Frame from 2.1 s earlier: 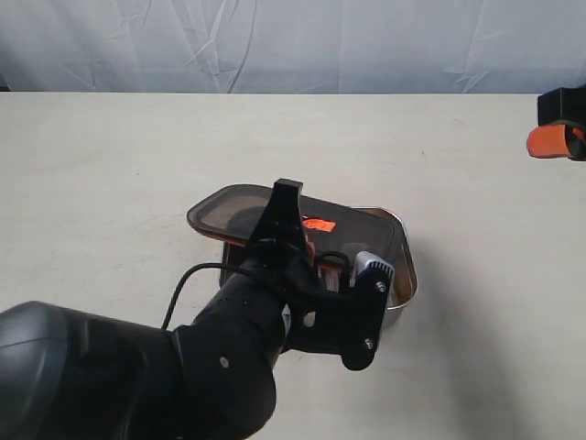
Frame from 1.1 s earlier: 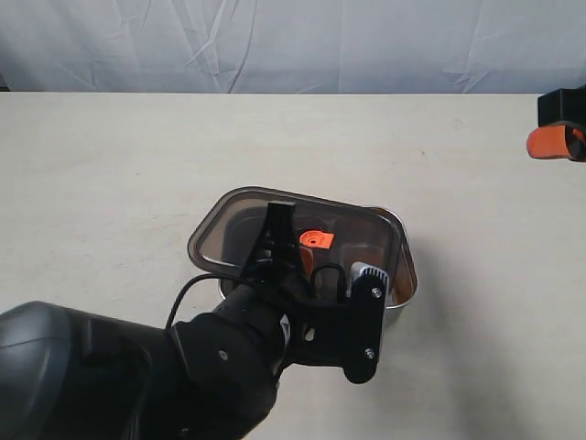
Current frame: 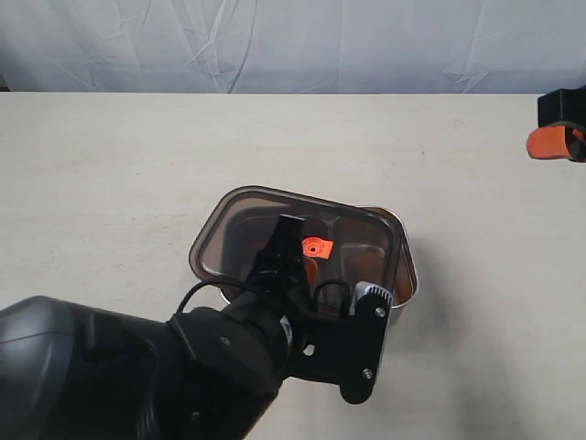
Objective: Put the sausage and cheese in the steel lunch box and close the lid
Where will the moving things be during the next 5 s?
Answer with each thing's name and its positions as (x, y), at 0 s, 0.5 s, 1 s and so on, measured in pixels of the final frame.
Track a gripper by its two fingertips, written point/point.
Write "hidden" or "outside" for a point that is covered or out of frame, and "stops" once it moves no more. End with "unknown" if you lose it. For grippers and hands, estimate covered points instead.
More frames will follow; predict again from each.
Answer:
dark translucent lid with orange valve: (297, 252) (296, 253) (296, 253) (296, 253) (296, 253) (301, 253) (313, 254) (324, 253) stops
robot's left gripper: (297, 265)/(287, 317) (268, 249)/(261, 304) (181, 224)/(182, 225) (159, 218)/(159, 218) (165, 231)/(166, 231) (184, 240)/(185, 240) (201, 257)/(201, 257) (215, 287)/(216, 287) (196, 267)/(197, 267) (181, 257)/(181, 257) (181, 257)/(181, 257)
robot's right gripper: (533, 145)/(573, 149) (532, 145)/(573, 150) (532, 147)/(572, 151) (529, 145)/(568, 150) (548, 148)/(549, 148) (548, 148)/(549, 148) (549, 148)/(549, 148) (534, 164)/(535, 164) (481, 220)/(481, 220) (447, 223)/(447, 223) (433, 231)/(433, 231)

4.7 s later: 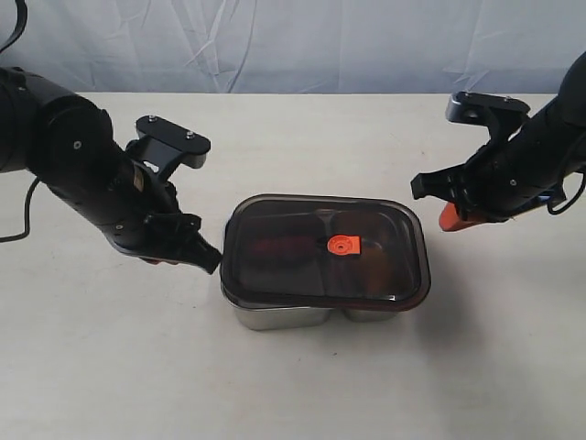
robot's left gripper: (181, 257)/(181, 257) (182, 256)/(182, 256) (182, 256)/(182, 256) (182, 255)/(183, 255) (183, 255)/(183, 255) (183, 255)/(183, 255) (183, 255)/(183, 255) (181, 257)/(181, 257) (179, 272)/(180, 272) (174, 279)/(174, 279) (174, 280)/(174, 281)
robot's right gripper: (443, 226)/(444, 226) (433, 231)/(433, 231) (431, 230)/(431, 230) (423, 226)/(423, 226) (430, 223)/(431, 223) (428, 230)/(429, 230) (421, 233)/(421, 233) (422, 229)/(422, 229) (452, 231)/(452, 231) (415, 284)/(416, 284) (409, 324)/(409, 324)

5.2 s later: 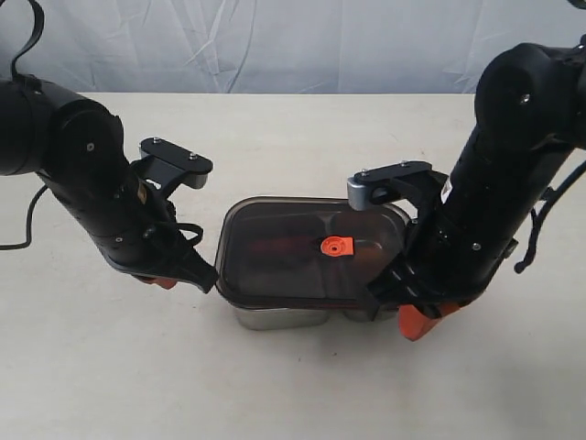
robot's left gripper: (174, 280)/(174, 281) (174, 280)/(174, 281) (176, 278)/(176, 278) (194, 283)/(194, 284) (207, 284)/(207, 284) (215, 285)/(215, 286) (213, 285)/(213, 286) (195, 281)/(195, 281) (195, 281)/(195, 281) (195, 281)/(195, 281) (202, 249)/(203, 249)
robot's right gripper: (407, 331)/(407, 331) (399, 335)/(399, 335) (397, 322)/(398, 321) (397, 316)/(397, 315) (410, 311)/(411, 311) (442, 280)/(443, 280) (470, 257)/(470, 257) (454, 271)/(455, 271) (437, 262)/(438, 262) (430, 253)/(431, 253) (438, 207)/(438, 207)

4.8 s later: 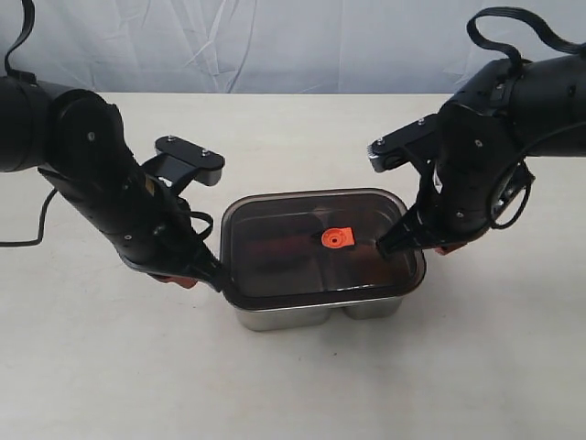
robot's left gripper: (195, 280)/(196, 280) (234, 221)/(234, 221) (247, 250)/(247, 250) (257, 266)/(258, 266) (250, 268)/(250, 268) (241, 267)/(241, 267) (231, 269)/(232, 269) (224, 250)/(224, 250) (191, 200)/(191, 200) stops
robot's right gripper: (441, 245)/(442, 245) (399, 184)/(399, 184) (384, 199)/(384, 199) (382, 210)/(383, 210) (375, 214)/(375, 214) (373, 214)/(374, 214) (370, 221)/(370, 221) (369, 209)/(369, 208) (432, 172)/(432, 172) (437, 204)/(437, 204) (417, 211)/(417, 211)

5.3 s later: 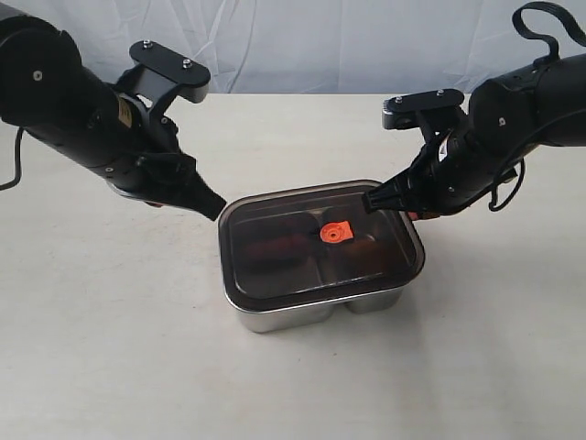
robot's left gripper: (192, 196)/(193, 196) (196, 198)/(196, 198) (239, 231)/(239, 231) (253, 248)/(253, 248) (266, 286)/(267, 287) (255, 274)/(255, 275) (254, 269)/(254, 269) (229, 202)/(229, 202) (227, 201)/(227, 201) (226, 206)/(226, 206) (237, 242)/(237, 242)
robot's right gripper: (410, 213)/(411, 213) (409, 211)/(409, 211) (395, 175)/(396, 175) (380, 192)/(381, 192) (378, 191)/(378, 191) (379, 186)/(379, 186) (400, 178)/(400, 178) (402, 201)/(403, 201) (395, 208)/(396, 208) (405, 196)/(405, 196) (390, 184)/(391, 183)

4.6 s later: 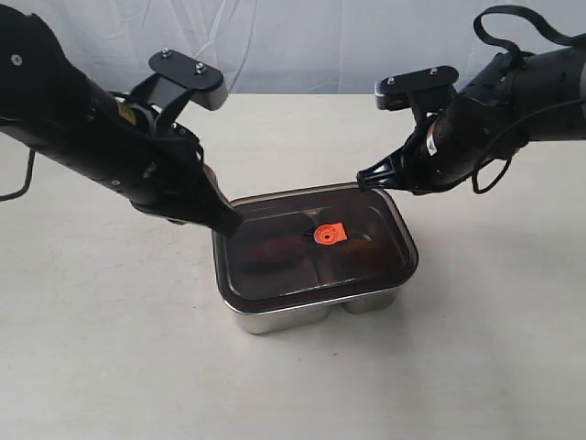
robot's left gripper: (228, 216)/(229, 216) (237, 245)/(238, 246) (241, 264)/(241, 264) (242, 283)/(243, 283) (199, 182)/(200, 183) outside outside stops
robot's right gripper: (409, 184)/(410, 184) (387, 184)/(388, 184) (374, 196)/(374, 196) (364, 202)/(364, 202) (372, 137)/(373, 137) outside outside outside outside outside outside

